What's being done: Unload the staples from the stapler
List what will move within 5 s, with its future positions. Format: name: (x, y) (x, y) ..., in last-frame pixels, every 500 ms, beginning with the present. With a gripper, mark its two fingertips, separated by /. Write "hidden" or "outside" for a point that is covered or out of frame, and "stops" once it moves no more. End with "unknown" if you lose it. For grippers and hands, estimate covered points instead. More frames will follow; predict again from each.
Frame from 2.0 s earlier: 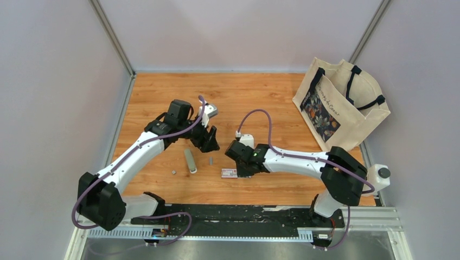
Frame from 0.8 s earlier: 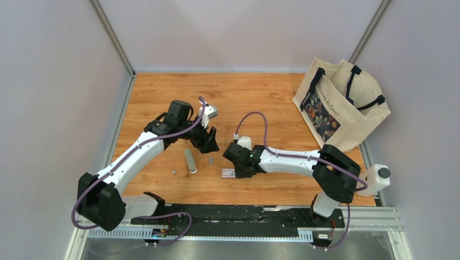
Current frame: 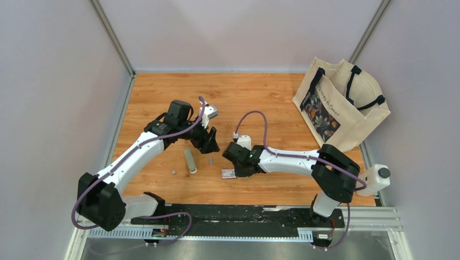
robot's left gripper: (212, 140)/(220, 150) (212, 140)/(220, 150) (212, 140)/(220, 150) (212, 140)/(220, 150) (213, 141)/(220, 150) (213, 141)/(220, 151) (212, 142)/(220, 151) (212, 142)/(219, 152) (211, 142)/(219, 152) (205, 142)/(206, 158) (214, 149)/(207, 162)
robot's right gripper: (239, 173)/(241, 173) (240, 172)/(242, 172) (239, 174)/(241, 174) (239, 174)/(242, 174) (237, 173)/(241, 173) (239, 171)/(240, 170) (240, 172)/(241, 172) (241, 172)/(242, 172) (234, 165)/(239, 165) (249, 157)/(256, 156) (259, 153)/(266, 153)

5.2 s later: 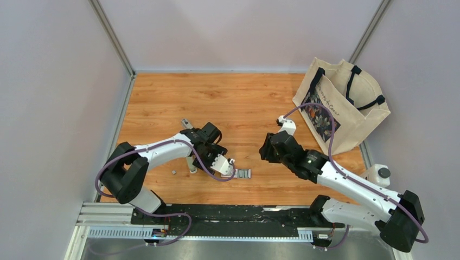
small silver staple strip: hidden hidden hidden hidden hidden hidden hidden hidden (224, 116) (234, 108) (231, 113)
robot's left gripper: (213, 153)/(206, 166) (218, 155)/(210, 167) (223, 151)/(216, 164) (222, 152)/(215, 165) (219, 155)/(214, 165) (218, 158)/(214, 165) (216, 161)/(215, 163) (219, 155)/(219, 155) (227, 110)/(227, 110) (234, 99)/(234, 99) (232, 105)/(232, 105)
robot's right gripper: (260, 151)/(267, 151) (261, 150)/(268, 151) (261, 150)/(268, 150) (261, 150)/(268, 150) (261, 150)/(268, 150) (261, 150)/(268, 150) (261, 149)/(267, 150) (262, 148)/(269, 149) (251, 145)/(263, 143) (237, 126)/(246, 119) (231, 118)/(238, 112)

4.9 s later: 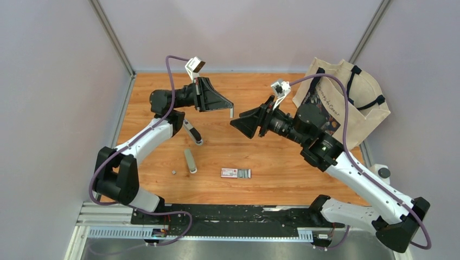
small silver staple strip: (231, 113) (231, 115) (231, 116) (231, 116) (233, 119) (237, 123) hidden hidden hidden hidden hidden
robot's left gripper: (233, 104)/(233, 104) (232, 106)/(232, 106) (233, 108)/(233, 108) (233, 108)/(233, 108) (237, 109)/(232, 110) (225, 107)/(231, 112) (210, 140)/(217, 146) (210, 150)/(217, 159) stops
robot's right gripper: (232, 121)/(240, 114) (230, 114)/(236, 109) (229, 113)/(232, 111) (230, 115)/(232, 113) (231, 117)/(232, 116) (240, 139)/(241, 139) (244, 169)/(246, 169) (244, 171)/(246, 170) stops

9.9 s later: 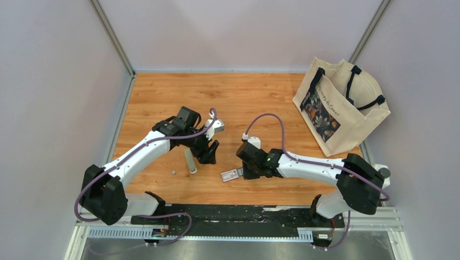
robot's left gripper: (210, 153)/(216, 163) (210, 153)/(216, 163) (210, 153)/(216, 163) (210, 153)/(216, 164) (210, 153)/(215, 164) (213, 161)/(215, 175) (215, 164)/(217, 177) (218, 165)/(219, 178) (218, 167)/(219, 180) stops
robot's right gripper: (244, 175)/(245, 175) (244, 175)/(244, 175) (243, 168)/(244, 167) (242, 172)/(242, 172) (241, 171)/(242, 171) (254, 159)/(256, 159) (250, 167)/(251, 167) stops

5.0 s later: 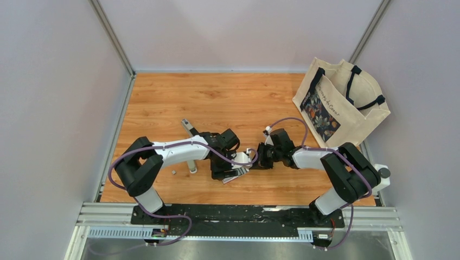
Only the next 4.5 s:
robot's right gripper: (247, 166)/(248, 166) (248, 166)/(248, 166) (246, 168)/(247, 168) (246, 168)/(246, 168) (245, 170)/(245, 170) (243, 171)/(243, 171) (241, 172)/(241, 172) (240, 173)/(240, 173) (238, 173)/(239, 173) (240, 171)/(245, 173)

